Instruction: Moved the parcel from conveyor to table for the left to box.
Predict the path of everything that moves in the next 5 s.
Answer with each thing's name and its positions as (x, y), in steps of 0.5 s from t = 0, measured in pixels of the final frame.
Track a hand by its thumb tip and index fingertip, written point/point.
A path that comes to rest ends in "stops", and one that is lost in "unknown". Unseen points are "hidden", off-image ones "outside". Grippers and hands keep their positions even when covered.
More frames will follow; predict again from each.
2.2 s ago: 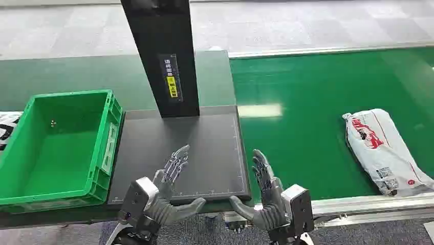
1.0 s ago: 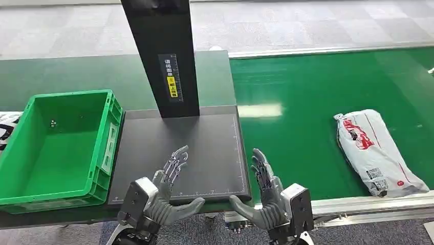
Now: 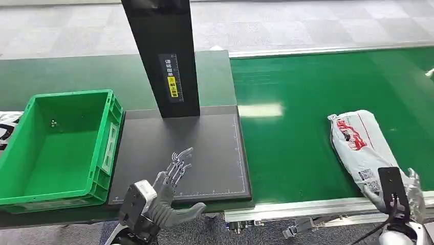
white parcel with red print: (368, 154) (363, 154) (357, 154) (354, 153) (350, 152) (346, 153) (332, 144) (313, 129) (269, 120) (219, 126) (200, 133)
left robot hand: (205, 205)/(193, 148) (210, 213)/(199, 154) (211, 213)/(200, 153) (212, 213)/(202, 154) (213, 213)/(203, 155) (212, 215)/(203, 156) (209, 214)/(200, 156) (207, 211)/(196, 154) (202, 206)/(188, 148) (189, 195)/(168, 136) (183, 188)/(161, 128)
right robot hand: (364, 187)/(410, 169) (393, 179)/(433, 180) (381, 156)/(431, 132) (356, 157)/(395, 144) (335, 157)/(365, 154) (333, 157)/(357, 157) (324, 151)/(343, 151) (309, 141)/(326, 138) (271, 138)/(286, 127) (225, 143)/(234, 126) (203, 154)/(215, 123)

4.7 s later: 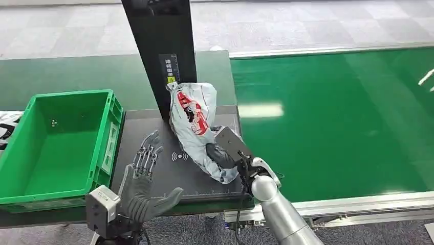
white parcel with red print: (201, 131) (200, 135) (202, 140) (203, 143) (206, 146) (206, 146) (206, 146) (207, 146) (210, 146) (212, 147) (217, 151)
plain white mailer bag: hidden hidden hidden hidden hidden (433, 109) (432, 110) (431, 112) (430, 115) (429, 117) (428, 119)
left robot hand: (182, 190)/(157, 131) (184, 188)/(162, 127) (184, 189)/(160, 130) (186, 187)/(156, 132) (194, 185)/(170, 133) (204, 173)/(189, 114) (221, 179)/(217, 123) (229, 191)/(237, 144) (231, 193)/(240, 157) (232, 194)/(241, 167) (233, 195)/(239, 170)
right robot hand: (207, 146)/(214, 127) (202, 158)/(216, 122) (200, 167)/(216, 121) (224, 178)/(244, 127) (244, 177)/(268, 129) (246, 180)/(270, 127) (246, 178)/(268, 124) (244, 176)/(266, 122) stops

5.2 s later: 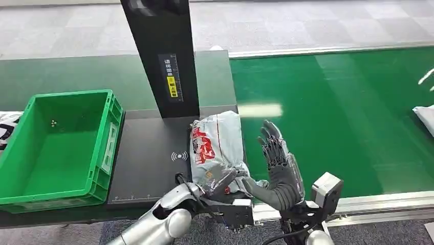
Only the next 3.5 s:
white parcel with red print: (218, 153) (148, 148) (79, 143) (32, 138) (21, 135) (50, 135) (83, 138) (81, 139)
plain white mailer bag: (427, 120) (426, 122) (425, 123) (424, 125) (423, 127) (422, 129) (421, 131) (419, 134)
left robot hand: (233, 196)/(239, 171) (164, 180)/(154, 158) (95, 164)/(70, 145) (48, 149)/(17, 131) (34, 133)/(11, 117) (53, 125)/(25, 103) (81, 129)/(35, 97) (91, 145)/(17, 104)
right robot hand: (243, 179)/(266, 121) (251, 182)/(275, 126) (259, 186)/(285, 130) (262, 188)/(288, 133) (259, 190)/(284, 133) (258, 187)/(283, 131) stops

